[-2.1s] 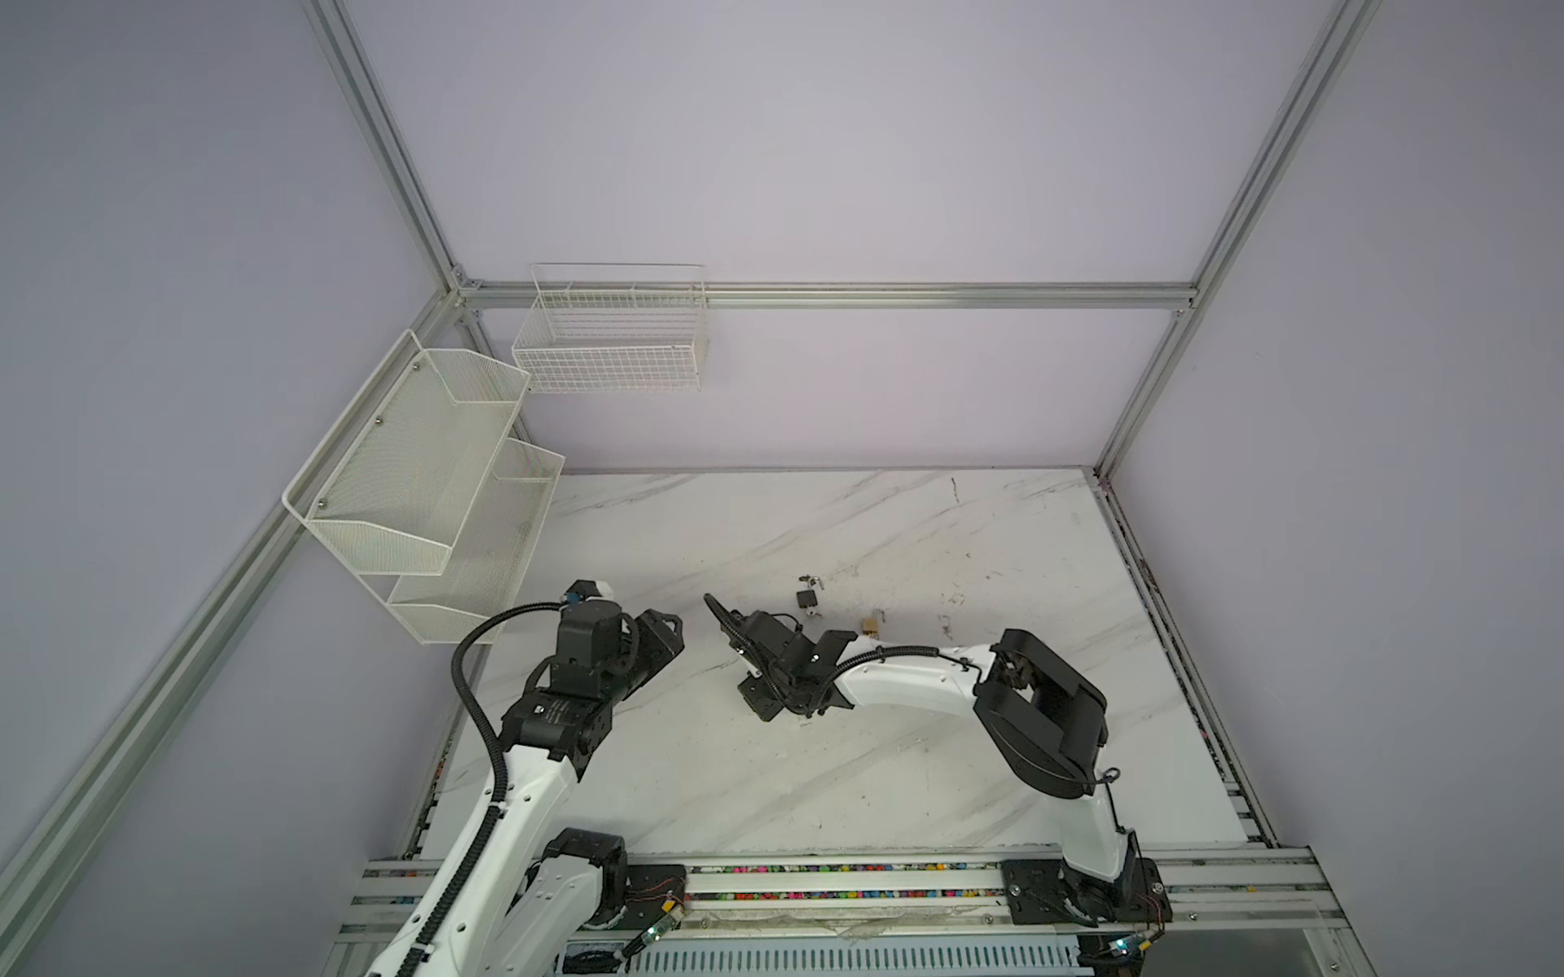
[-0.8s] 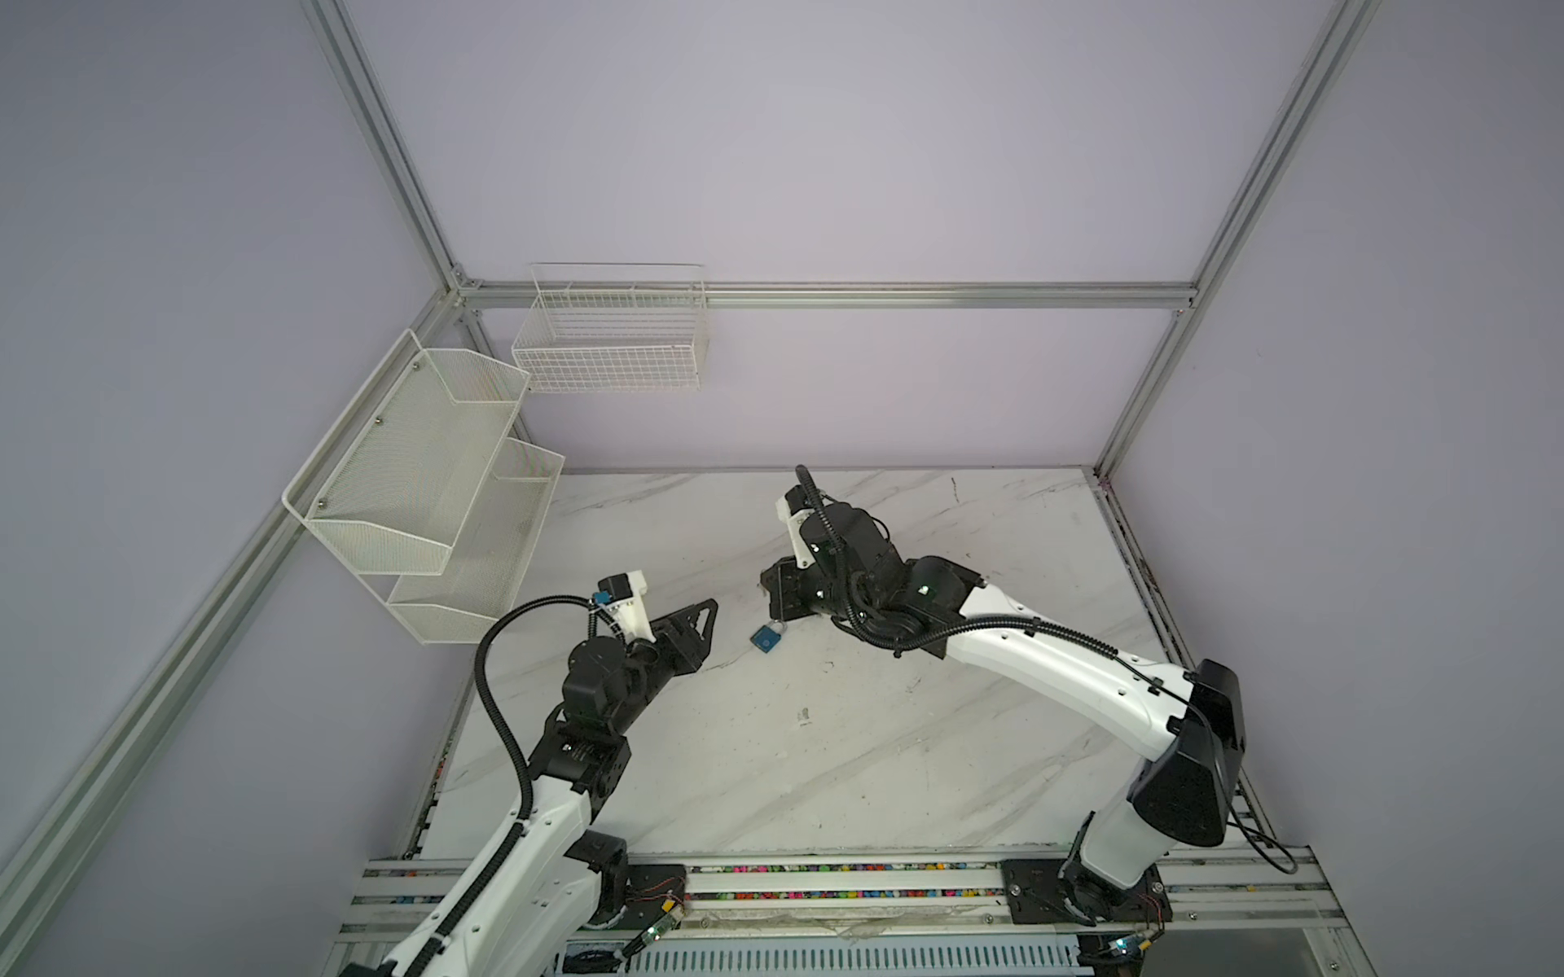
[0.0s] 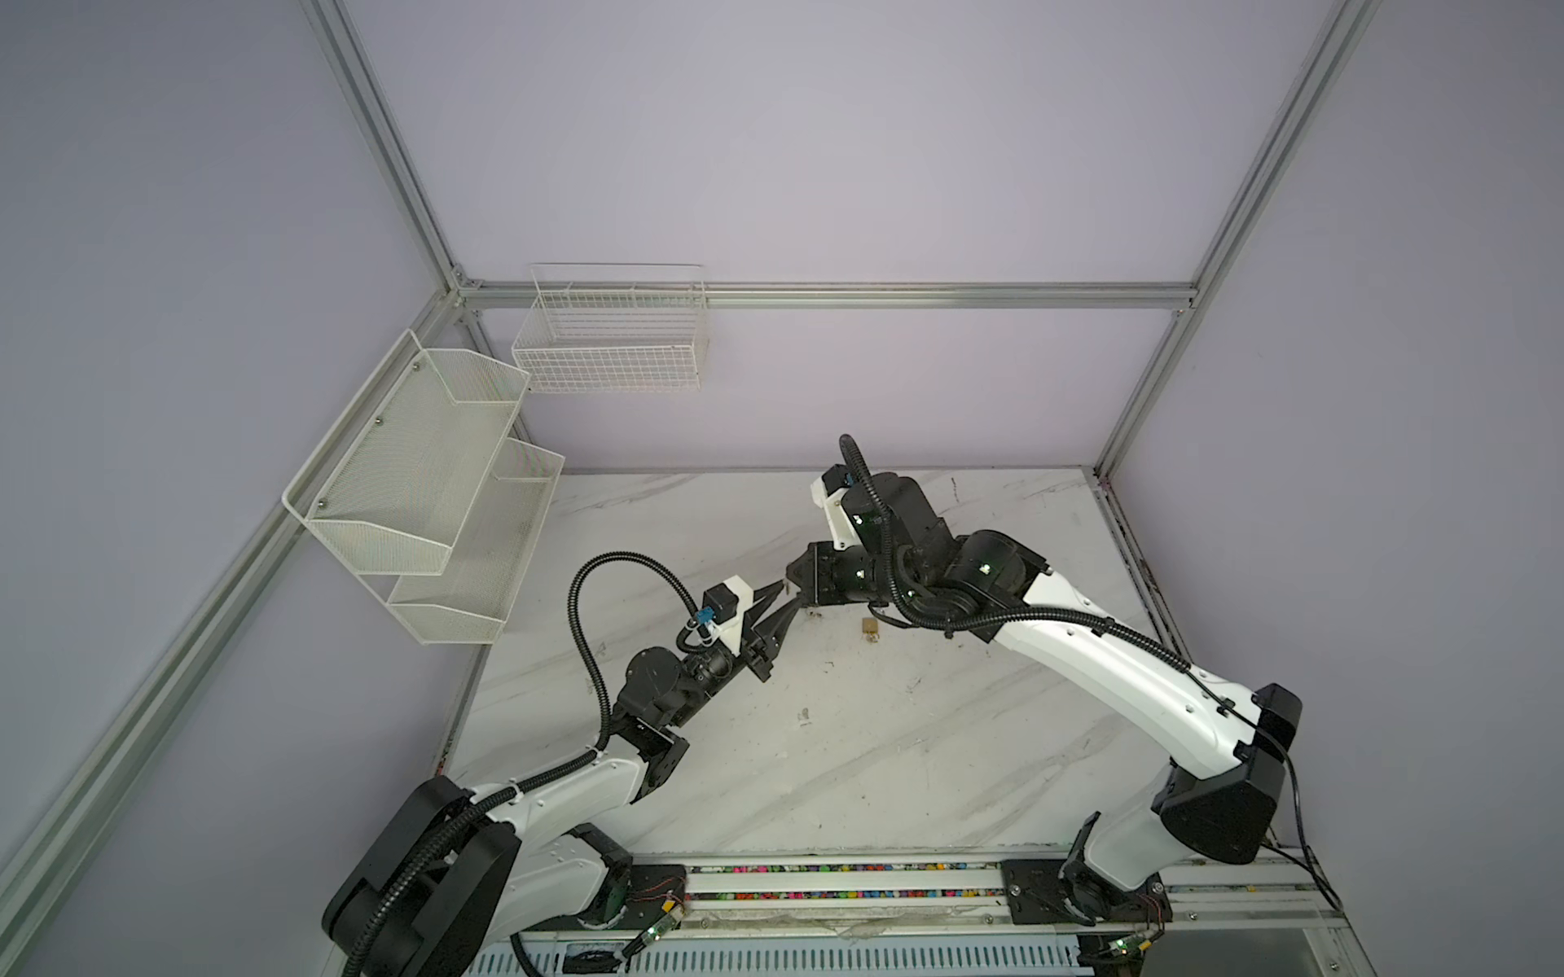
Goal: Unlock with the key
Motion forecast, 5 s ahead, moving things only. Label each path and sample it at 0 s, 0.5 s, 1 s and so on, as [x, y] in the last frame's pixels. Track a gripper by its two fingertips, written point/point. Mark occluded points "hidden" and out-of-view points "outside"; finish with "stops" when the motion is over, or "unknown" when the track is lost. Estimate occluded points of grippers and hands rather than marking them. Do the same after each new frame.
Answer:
robot's left gripper: [784, 585]/[800, 599] [788, 583]/[800, 594] [795, 573]/[803, 581] [802, 579]/[803, 580] [803, 585]/[804, 587] [817, 599]/[818, 601] [825, 608]/[826, 609] [830, 605]/[830, 606] [830, 600]/[831, 601] [783, 556]/[805, 576] [801, 549]/[812, 546]
robot's right gripper: [789, 572]/[791, 572] [793, 569]/[795, 569] [793, 573]/[795, 573] [796, 571]/[798, 570] [802, 570]/[831, 565] [798, 596]/[818, 581] [812, 593]/[818, 588] [816, 597]/[822, 589] [818, 589]/[820, 587] [838, 554]/[840, 553] [836, 535]/[837, 536]

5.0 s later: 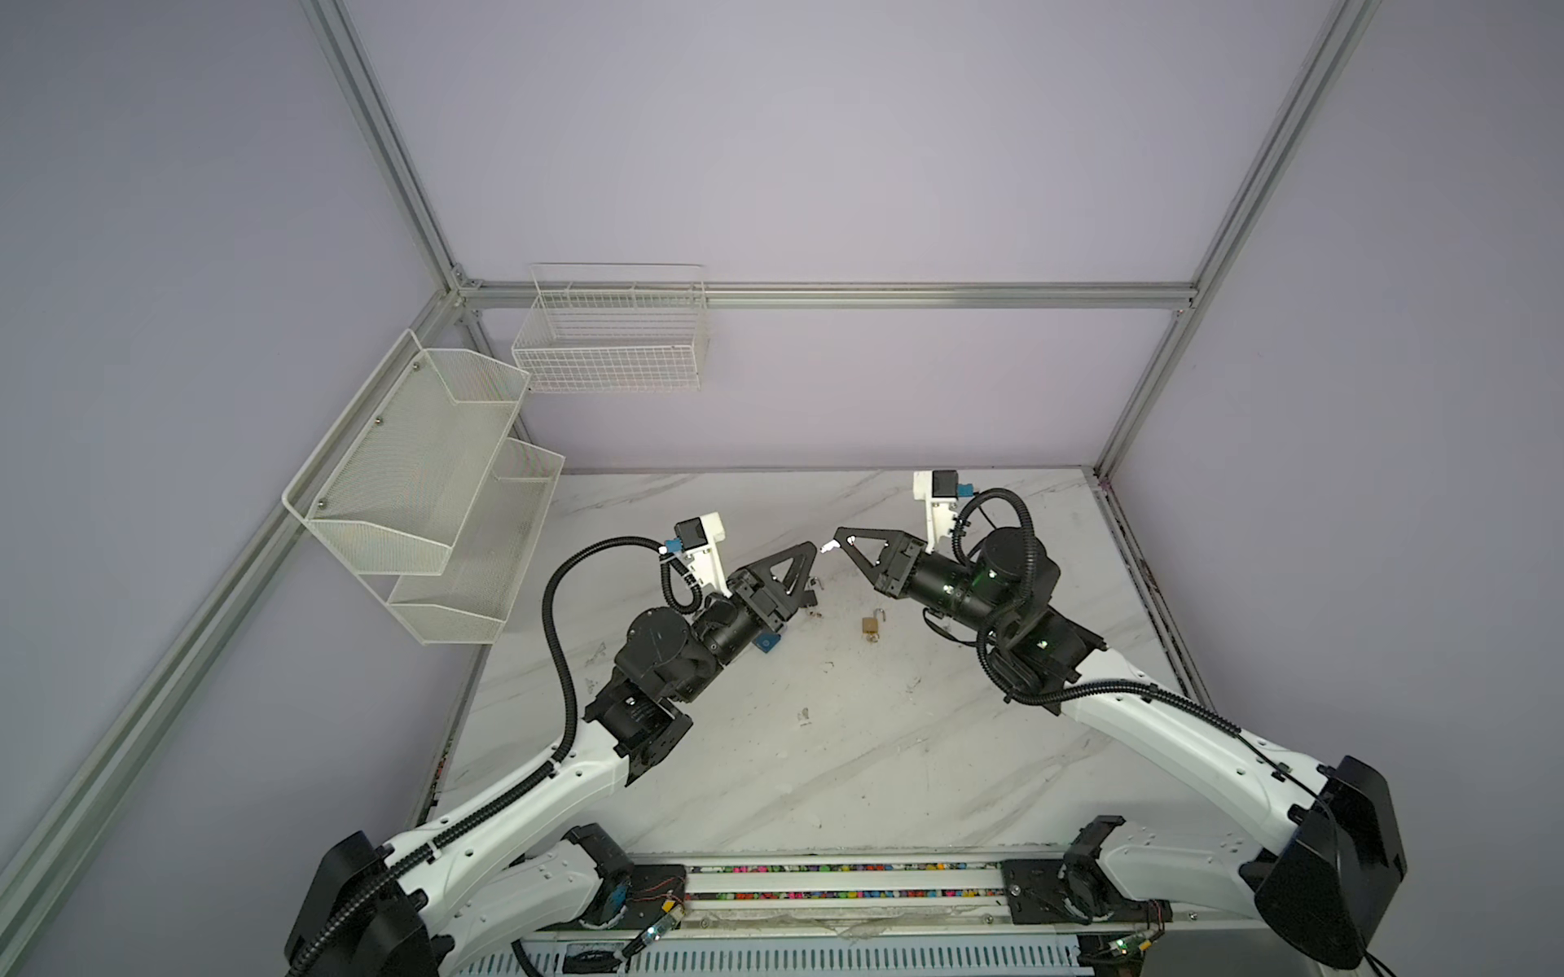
small silver key: [828, 545] [825, 540] [824, 537] [828, 544] [838, 559] [844, 581] [842, 584] [848, 588] [859, 597] [870, 607] [879, 615]
robot's left gripper: [801, 549]/[812, 546] [814, 537]/[819, 535] [821, 535]/[822, 535] [818, 537]/[819, 537] [832, 551]/[833, 552] [838, 575]/[838, 576] [839, 572]/[840, 572] [840, 574]/[841, 575] [836, 570]/[839, 573] [775, 557]/[805, 568] [746, 621]/[783, 622]
robot's right gripper: [836, 535]/[837, 536] [832, 531]/[833, 532] [828, 532]/[829, 533] [829, 531]/[834, 534] [842, 568]/[850, 560] [848, 587]/[853, 577] [844, 598]/[846, 590] [843, 596]/[844, 592] [844, 593]/[844, 591] [870, 602]/[871, 601] [887, 628]/[889, 628]

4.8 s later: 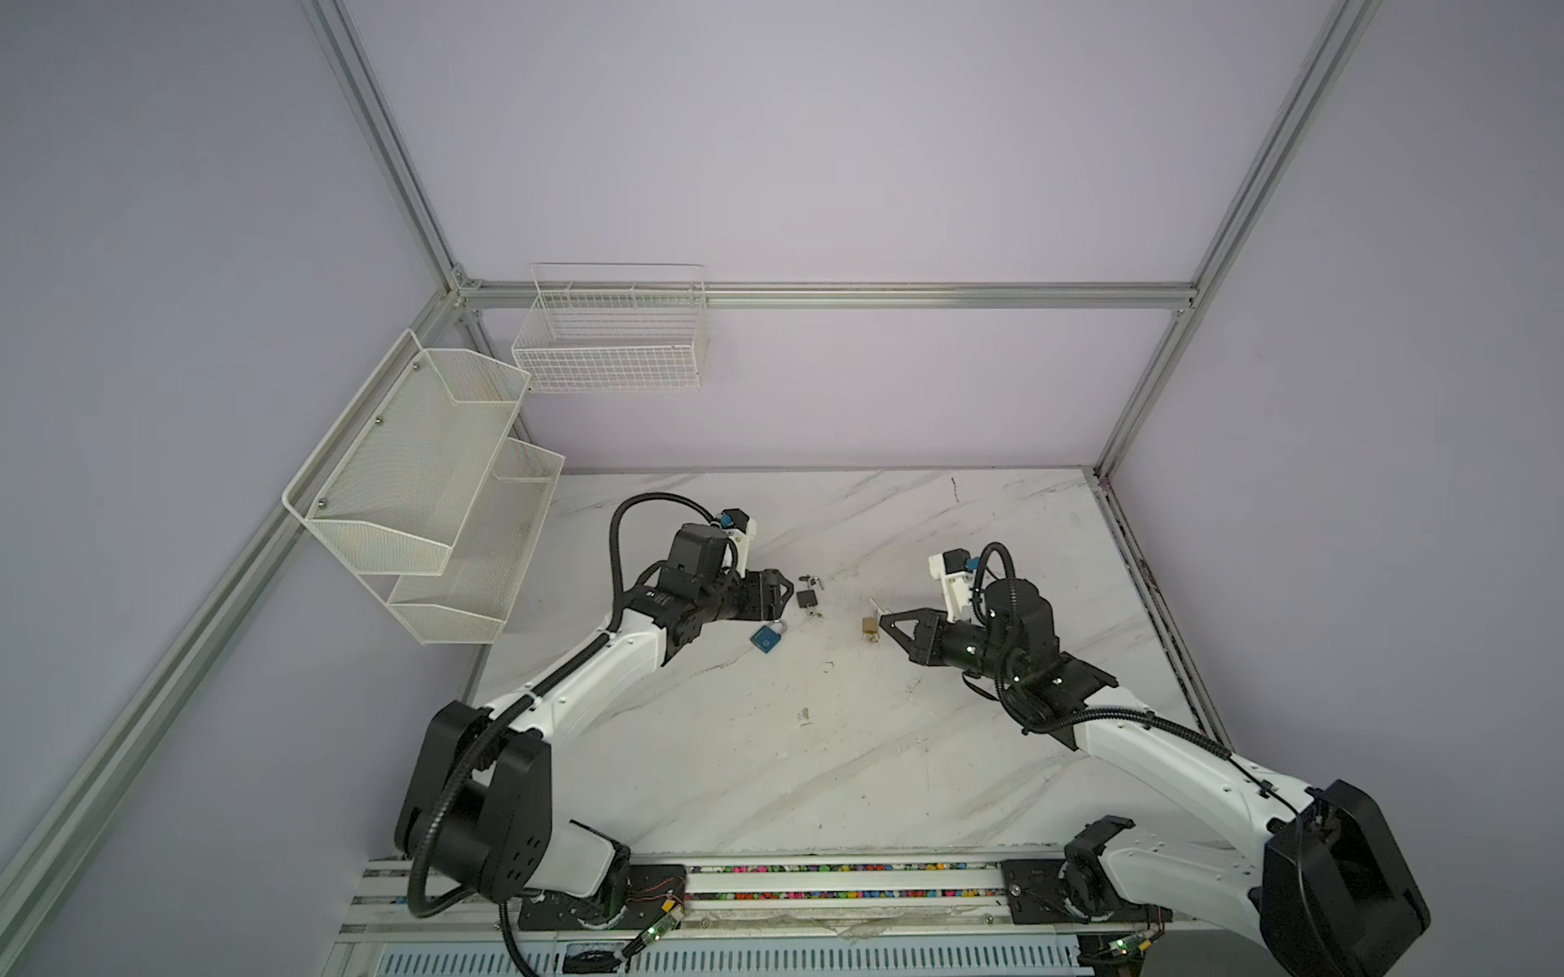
small silver key: [877, 613] [882, 618] [879, 618] [877, 620] [877, 620] [879, 613] [856, 626] [831, 624] [819, 623] stops
robot's left gripper: [754, 589]/[791, 589] [746, 626]/[783, 629] [760, 638]/[791, 645] [768, 633]/[791, 638] [768, 637]/[792, 642] [769, 640]/[789, 644] [792, 616]/[810, 606] [795, 613]/[807, 597] stops
robot's right gripper: [882, 621]/[884, 622] [887, 628]/[890, 628] [885, 630]/[887, 630] [884, 633]/[886, 633] [884, 634]/[886, 634] [885, 629]/[887, 629] [868, 638]/[870, 638] [835, 643]/[838, 643] [816, 644]/[818, 644] stops

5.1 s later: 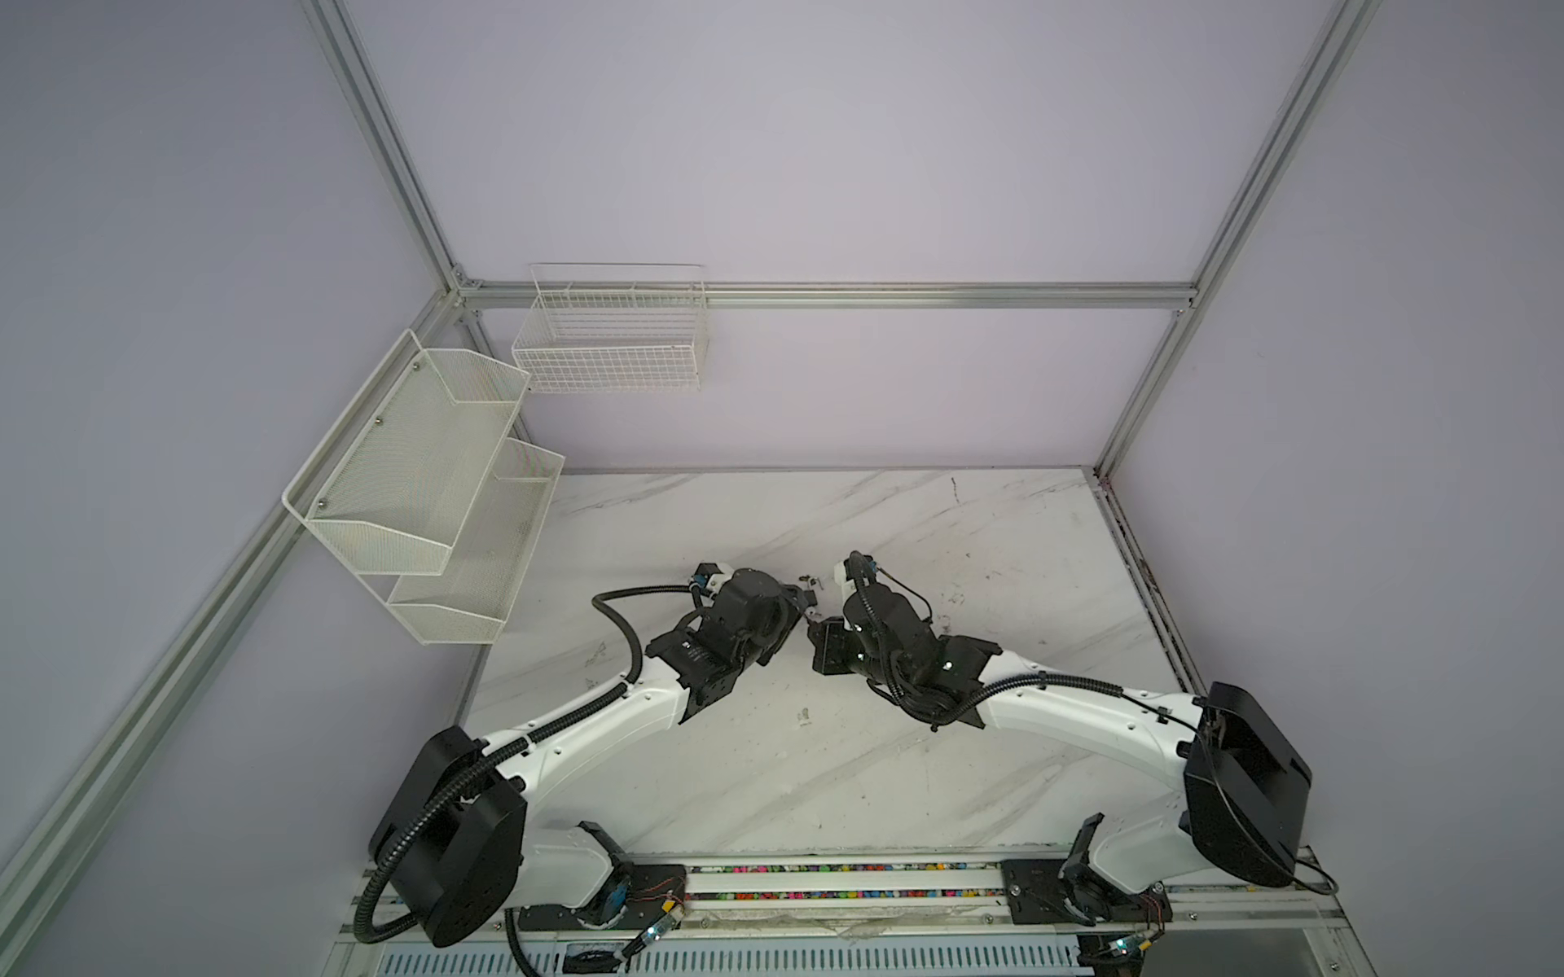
robot's left gripper: [789, 610]/[799, 593] [793, 607]/[803, 590] [788, 608]/[798, 591] [779, 604]/[790, 587] [776, 605]/[790, 590] [774, 607]/[786, 590] [776, 607]/[790, 592] [769, 597]/[783, 582] [760, 603]/[775, 588] [756, 608]/[772, 595] [765, 596]/[781, 583]
robot's right gripper: [810, 630]/[813, 630] [813, 625]/[817, 624] [799, 629]/[802, 629] [793, 624]/[796, 624] [800, 623]/[803, 622] [792, 629]/[795, 628] [796, 626]/[799, 625] [792, 619]/[795, 619] [773, 627]/[775, 626] [777, 624]/[779, 623] [777, 606]/[779, 606]

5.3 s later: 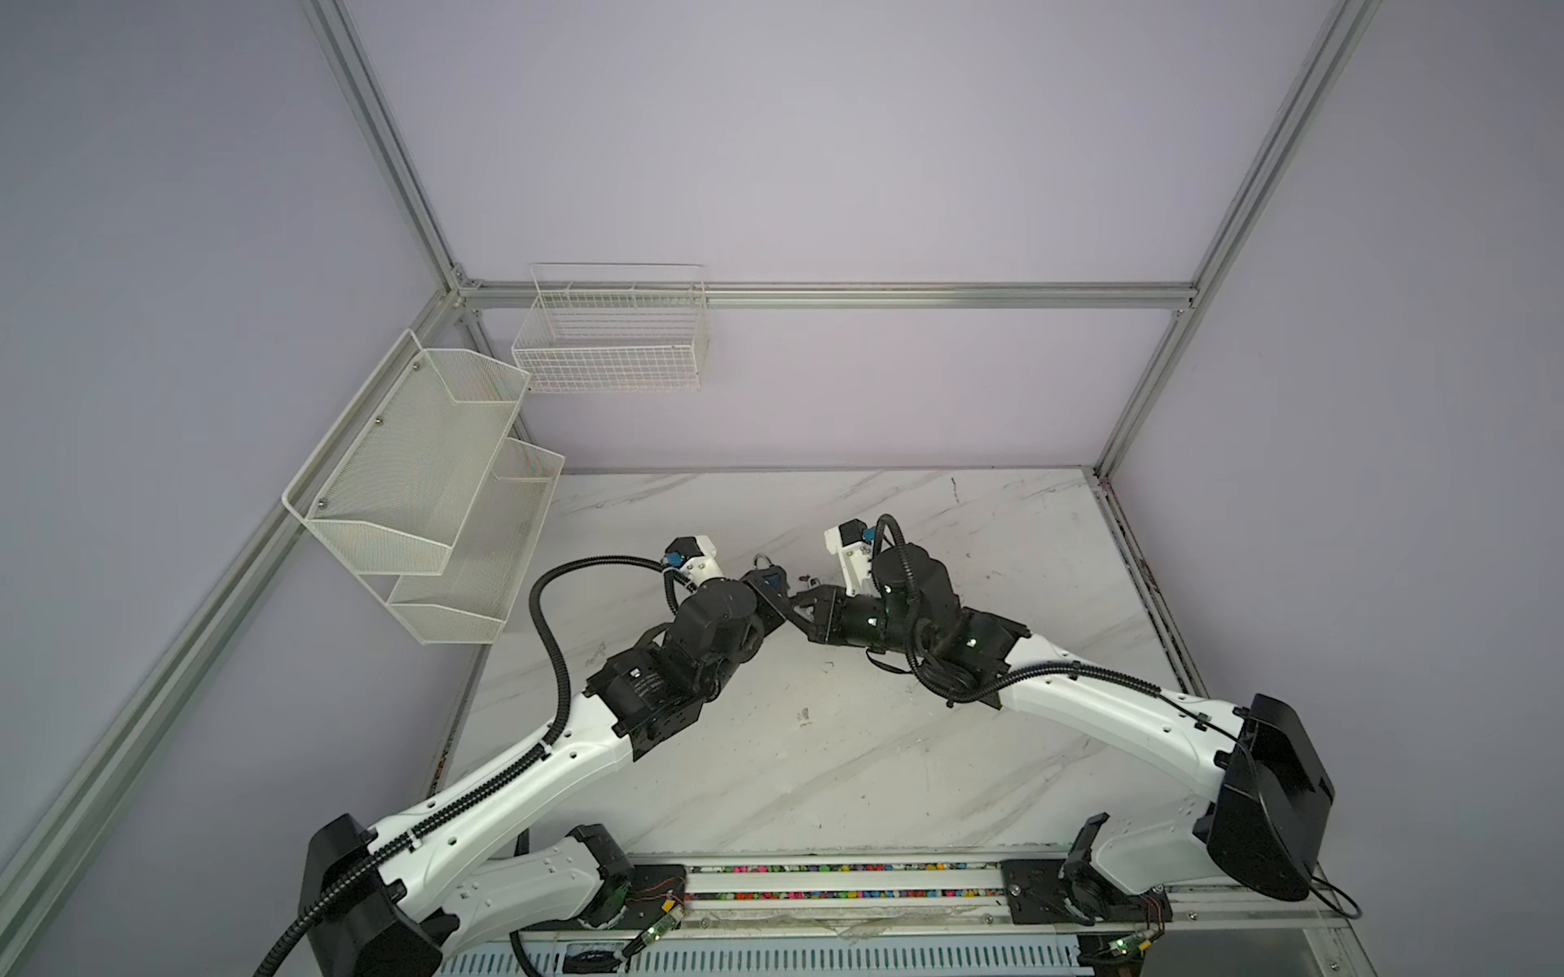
blue padlock: [770, 576] [767, 572] [750, 581] [761, 595] [769, 602] [776, 604] [780, 607] [775, 603] [769, 600] [770, 626] hidden
robot's left gripper: [772, 593]/[788, 580] [768, 584]/[781, 574] [745, 589]/[762, 582] [750, 608]/[770, 617] [764, 599]/[783, 612] [767, 598]/[786, 613] [773, 601]/[791, 617] [772, 596]/[790, 613] [764, 590]/[783, 605] [746, 636]/[766, 639] [747, 674]/[767, 673]
robot's right gripper: [780, 604]/[782, 604] [778, 602]/[780, 603] [797, 583]/[815, 588] [792, 553]/[833, 547] [758, 584]/[804, 566] [777, 575]/[828, 556] [787, 576]/[836, 557] [794, 572]/[843, 552] [799, 587]/[847, 566] [905, 549]/[969, 548] [955, 547]/[1016, 560]

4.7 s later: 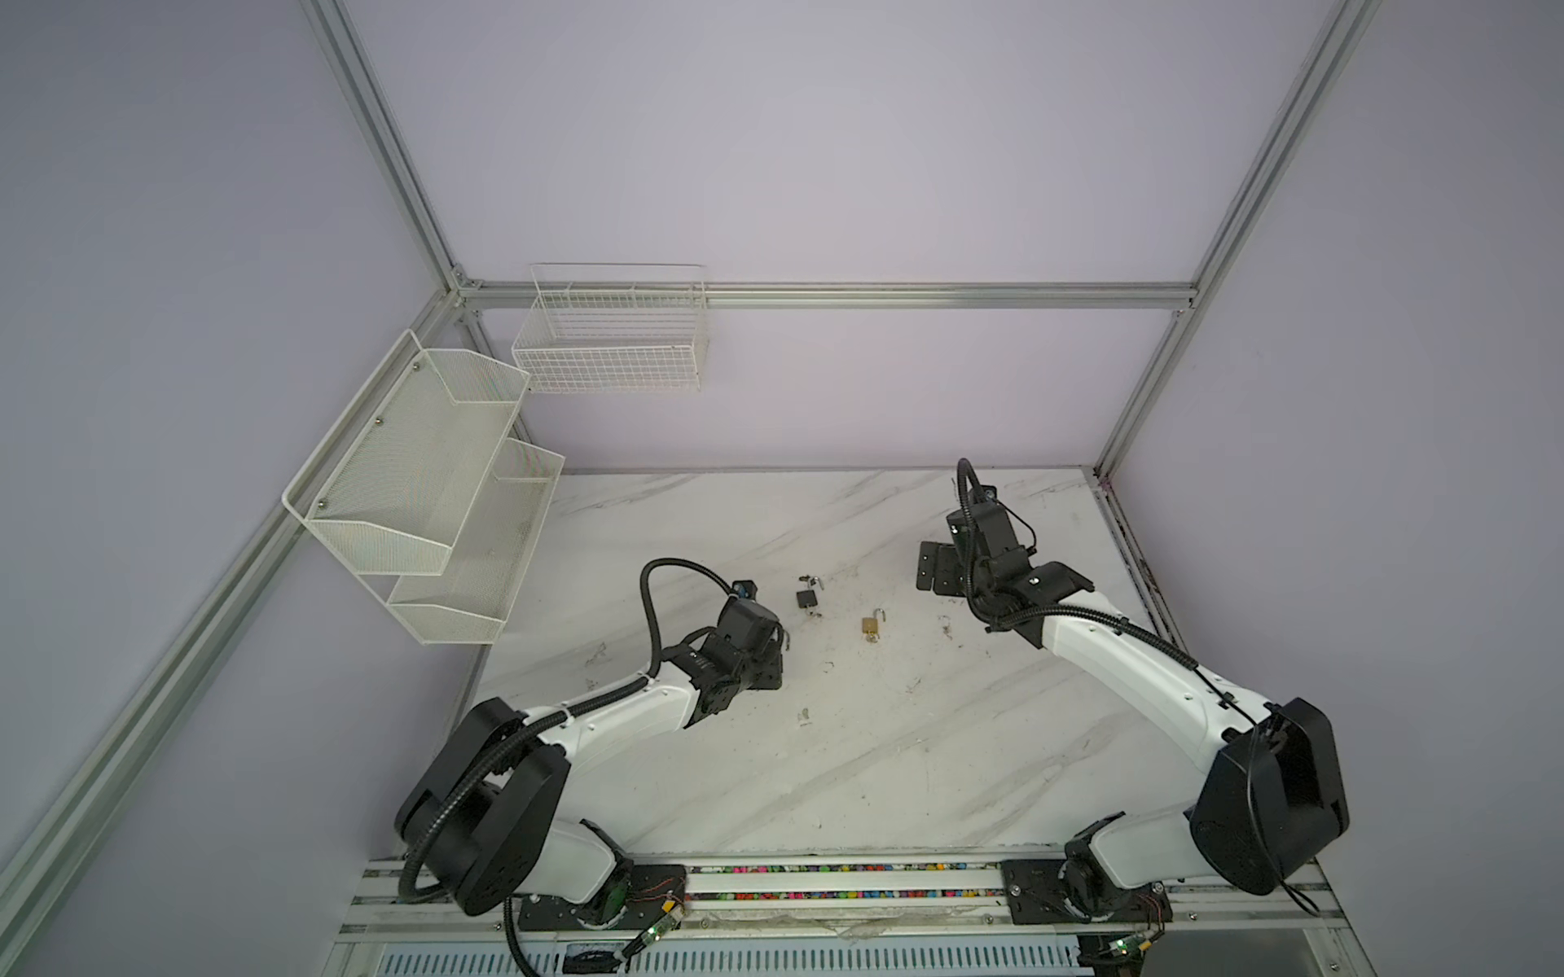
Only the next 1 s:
blue padlock: [772, 645] hidden [755, 674]
robot's left gripper: [752, 656]/[772, 656] [738, 676]/[770, 674] [571, 607]/[634, 582]
robot's right gripper: [927, 556]/[989, 562] [961, 545]/[1022, 559] [1031, 559]/[1087, 583]

